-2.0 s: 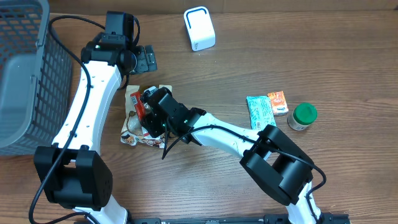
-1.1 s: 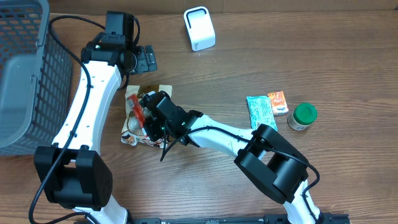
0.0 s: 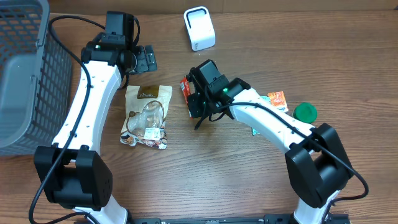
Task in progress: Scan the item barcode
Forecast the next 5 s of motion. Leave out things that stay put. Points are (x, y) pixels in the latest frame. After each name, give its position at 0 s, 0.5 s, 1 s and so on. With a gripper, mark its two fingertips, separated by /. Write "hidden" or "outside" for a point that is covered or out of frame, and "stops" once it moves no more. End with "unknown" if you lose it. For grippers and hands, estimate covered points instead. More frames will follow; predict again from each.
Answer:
red stick packet: (188, 97) (187, 100) (193, 88) (191, 81) (188, 81) (187, 77) (188, 76) (188, 76) (191, 76) (195, 76) (203, 60)
robot's left gripper: (119, 67)/(149, 60) (119, 67)/(149, 60) (147, 77)/(174, 69) (176, 74)/(190, 68) (181, 68)/(187, 65) (185, 66)/(185, 66) (187, 63)/(187, 63) (188, 63)/(188, 63) (183, 62)/(188, 57) (125, 57)/(153, 47) (110, 61)/(140, 51)
robot's right gripper: (192, 107)/(192, 107) (192, 110)/(192, 110) (204, 94)/(204, 94) (197, 87)/(197, 87) (196, 89)/(196, 89) (194, 91)/(199, 90) (196, 93)/(199, 91) (192, 100)/(194, 97) (193, 98)/(193, 98) (200, 96)/(200, 96) (212, 94)/(212, 94)

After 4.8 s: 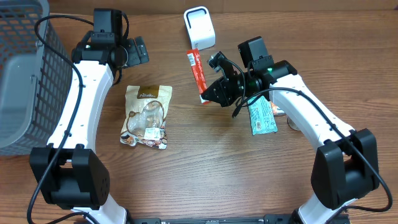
red stick packet: (198, 77) (209, 36) (218, 6) (214, 15) (210, 24) (208, 30) (208, 31) (216, 45) (237, 78) (257, 111) (257, 111)
robot's right gripper: (204, 96)/(204, 96) (226, 75)/(226, 75) (237, 18)/(237, 18) (237, 24)/(237, 24) (228, 33)/(228, 33) (228, 32)/(228, 32) (229, 36)/(229, 36) (222, 37)/(222, 37) (247, 92)/(247, 92) (256, 122)/(256, 122) (257, 124)/(265, 123)

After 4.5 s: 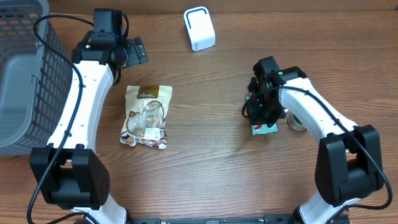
robot's left gripper: (109, 61)/(139, 51) (109, 61)/(139, 51) (109, 61)/(139, 51) (109, 61)/(139, 51) (109, 61)/(139, 51) (109, 61)/(139, 51) (109, 61)/(139, 51) (109, 61)/(139, 51) (109, 52)/(139, 43) (125, 86)/(126, 85) (128, 113)/(130, 113)
robot's right gripper: (256, 122)/(256, 122) (257, 124)/(265, 123) (235, 118)/(255, 119) (217, 121)/(242, 123) (216, 121)/(242, 123) (216, 121)/(242, 123) (216, 121)/(242, 123) (207, 102)/(231, 103) (192, 110)/(209, 112) (189, 112)/(208, 112) (193, 111)/(213, 112)

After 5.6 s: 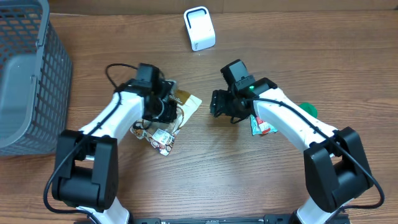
beige snack pouch with clear window: (165, 118) (167, 118) (173, 126) (177, 131) (178, 132) (178, 132) (178, 132) (177, 133) (173, 133) (170, 133) (170, 132)
robot's left gripper: (172, 116)/(173, 116) (156, 88)/(157, 88) (163, 105)/(164, 105) (177, 110)/(179, 110) (153, 112)/(160, 111) (145, 128)/(155, 127) (148, 130)/(157, 129) (149, 130)/(157, 129) (149, 131)/(157, 129) (147, 130)/(158, 128) (142, 128)/(155, 125)
robot's right gripper: (211, 108)/(230, 111) (213, 107)/(233, 111) (213, 107)/(233, 111) (212, 109)/(236, 113) (208, 110)/(231, 114) (193, 118)/(217, 118) (192, 120)/(216, 120) (187, 134)/(211, 135) (173, 137)/(191, 139) (178, 140)/(184, 140) (174, 139)/(187, 139)

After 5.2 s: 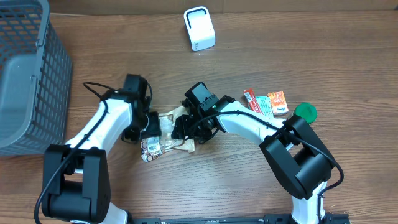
beige snack pouch with clear window: (170, 132) (168, 129) (168, 125) (169, 118) (165, 112) (174, 88) (191, 54) (208, 19) (205, 3) (198, 3) (192, 5)
robot's left gripper: (147, 137)/(159, 135) (146, 136)/(156, 135) (146, 130)/(155, 130) (143, 113)/(155, 111) (91, 83)/(120, 72) (81, 84)/(111, 72) stops
robot's right gripper: (173, 137)/(187, 138) (169, 129)/(182, 129) (174, 128)/(179, 128) (173, 120)/(178, 119) (175, 115)/(180, 112) (188, 99)/(193, 95) (196, 30)/(201, 23) outside (207, 8)/(212, 4) (208, 15)/(213, 11) (203, 24)/(207, 20)

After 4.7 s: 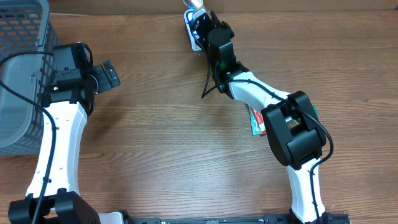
beige snack pouch with clear window: (197, 3) (190, 6) (200, 9) (210, 11) (221, 67) (228, 103) (231, 125) (228, 128) stops
robot's right gripper: (207, 18)/(212, 14) (200, 26)/(205, 22) (200, 22)/(205, 19) (227, 20)/(234, 17) (246, 104)/(252, 101) (247, 117)/(251, 113) (239, 117)/(259, 95) (235, 109)/(259, 91) stops

